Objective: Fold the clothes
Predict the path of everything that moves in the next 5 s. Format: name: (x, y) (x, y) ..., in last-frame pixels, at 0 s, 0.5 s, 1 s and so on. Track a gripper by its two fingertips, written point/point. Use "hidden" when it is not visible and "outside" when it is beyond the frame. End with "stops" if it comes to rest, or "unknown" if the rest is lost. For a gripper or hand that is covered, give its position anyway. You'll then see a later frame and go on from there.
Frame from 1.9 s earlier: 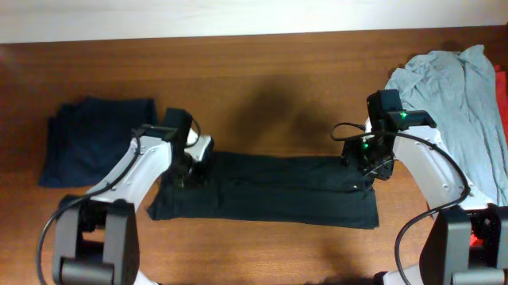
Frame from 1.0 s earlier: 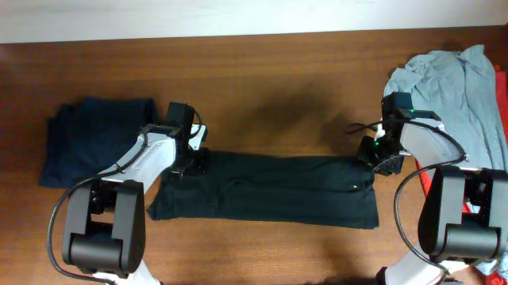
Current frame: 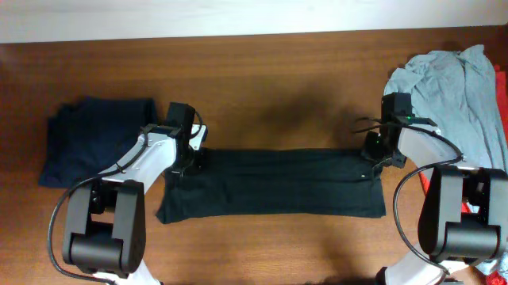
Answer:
dark green garment: (269, 183) (271, 183) (272, 184) (274, 184) (276, 185) (276, 185) (276, 185) (277, 178) (278, 174) (268, 161) (266, 160)
robot's left gripper: (196, 167)/(196, 167) (195, 167)/(195, 167) (193, 165)/(194, 165) (193, 165)/(194, 165) (192, 162)/(193, 162) (190, 150)/(191, 150) (206, 166)/(207, 166) (206, 158)/(209, 158) (205, 158)/(205, 158) (200, 130)/(200, 130) (185, 125)/(194, 125)
robot's right gripper: (377, 157)/(377, 157) (371, 159)/(387, 164) (366, 170)/(376, 177) (377, 179)/(378, 180) (386, 173)/(391, 175) (371, 165)/(382, 171) (351, 177)/(351, 177) (351, 155)/(352, 155) (351, 157)/(353, 158) (365, 150)/(373, 155) (364, 156)/(379, 164)

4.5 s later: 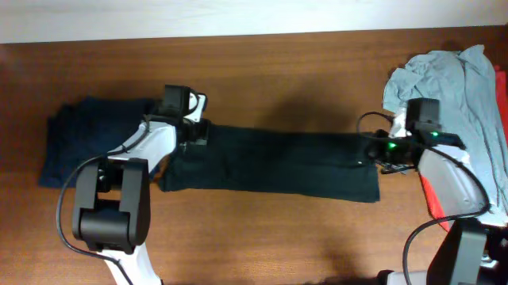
dark green garment: (268, 161) (266, 160) (264, 158) (262, 158) (262, 158) (262, 158) (261, 157) (261, 157) (266, 158) (292, 161) (294, 161)
robot's left gripper: (200, 130)/(200, 130) (185, 125)/(194, 125) (174, 97)/(185, 98) (163, 87)/(177, 88) (163, 89)/(177, 90) (163, 93)/(176, 93) (164, 94)/(176, 95) (151, 87)/(165, 88) (147, 92)/(162, 94) (147, 93)/(162, 94) (145, 87)/(163, 88)
robot's right gripper: (365, 150)/(373, 155) (364, 156)/(379, 164) (349, 157)/(361, 161) (382, 160)/(391, 172) (359, 159)/(372, 170) (353, 153)/(363, 163) (351, 155)/(359, 163) (350, 154)/(359, 164) (348, 163)/(349, 163) (389, 171)/(390, 171) (382, 155)/(383, 155)

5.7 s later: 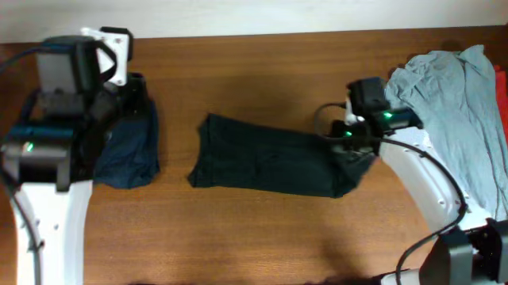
dark green garment: (277, 158) (253, 158) (244, 157) stops
robot's left gripper: (119, 85)/(141, 86) (112, 86)/(135, 87) (113, 89)/(136, 90) (113, 92)/(136, 93) (114, 95)/(137, 96) (116, 95)/(138, 96) (115, 95)/(140, 96) (171, 141)/(187, 141) (201, 185)/(223, 179) (215, 179)/(219, 176) (214, 183)/(214, 183)
robot's right gripper: (339, 142)/(339, 142) (264, 135)/(265, 135) (228, 144)/(229, 143) (196, 143)/(205, 141) (271, 132)/(275, 133) (220, 166)/(222, 166) (232, 157)/(234, 157) (290, 159)/(300, 161) (294, 163)/(307, 165) stops

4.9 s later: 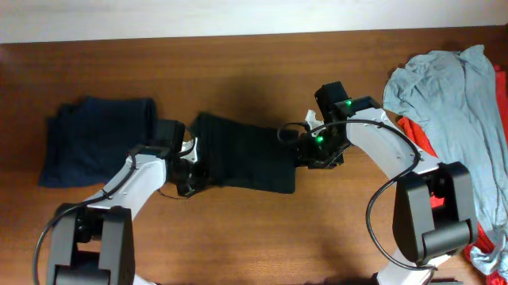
robot's left gripper: (217, 181)/(217, 181) (190, 170)/(190, 170) (176, 166)/(193, 162) (200, 131)/(212, 132) (208, 125)/(208, 125) (202, 112)/(202, 112) (196, 116)/(196, 116) (160, 106)/(188, 108) (203, 141)/(208, 141) (199, 154)/(200, 154) (199, 154)/(201, 154)
robot's right gripper: (295, 164)/(308, 166) (295, 166)/(310, 167) (295, 166)/(311, 168) (294, 164)/(311, 165) (285, 166)/(301, 167) (284, 169)/(288, 170) (282, 180)/(282, 180) (284, 167)/(300, 169) (281, 160)/(303, 164) (276, 162)/(298, 165) (275, 151)/(294, 156)

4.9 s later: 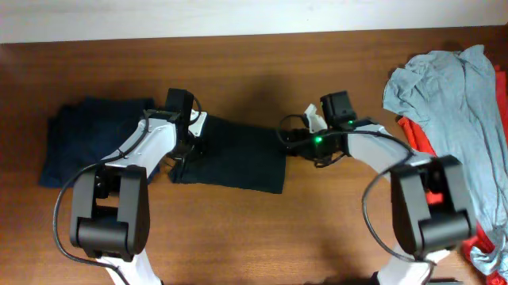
dark green garment: (231, 155) (229, 155) (230, 156) (230, 156) (229, 155) (229, 154) (227, 154) (226, 154) (226, 154) (233, 158) (333, 159)
robot's left gripper: (199, 154)/(201, 154) (199, 154)/(201, 154) (199, 154)/(201, 154) (199, 153)/(201, 153) (199, 152)/(201, 152) (198, 152)/(201, 152) (192, 142)/(203, 143) (188, 132)/(202, 133) (190, 139)/(203, 140) (189, 141)/(203, 142) (178, 117)/(192, 118)
robot's right gripper: (279, 149)/(299, 154) (258, 159)/(272, 162) (282, 154)/(293, 158) (277, 159)/(293, 170) (258, 156)/(270, 168) (279, 168)/(283, 172) (303, 165)/(318, 175) (269, 159)/(284, 168) (265, 154)/(276, 161) (284, 166)/(285, 166) (369, 145)/(369, 145)

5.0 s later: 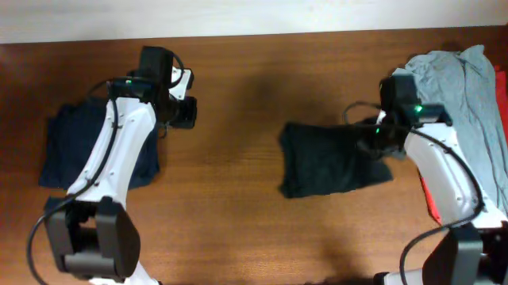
dark green garment: (333, 159) (327, 158) (319, 158) stops
robot's left gripper: (178, 117)/(192, 118) (177, 116)/(190, 117) (177, 116)/(190, 117) (177, 116)/(190, 117) (197, 114)/(210, 116) (289, 118)/(296, 125) (291, 128)/(298, 132) (257, 98)/(269, 102) (246, 99)/(269, 101) (257, 106)/(278, 116) (231, 106)/(252, 113)
robot's right gripper: (369, 145)/(369, 145) (337, 144)/(338, 144) (308, 153)/(309, 153) (294, 152)/(307, 152) (318, 151)/(327, 152) (338, 166)/(346, 169) (332, 180)/(333, 180) (334, 184)/(337, 185) (342, 166)/(358, 170) (336, 177)/(337, 177) (317, 162)/(317, 162)

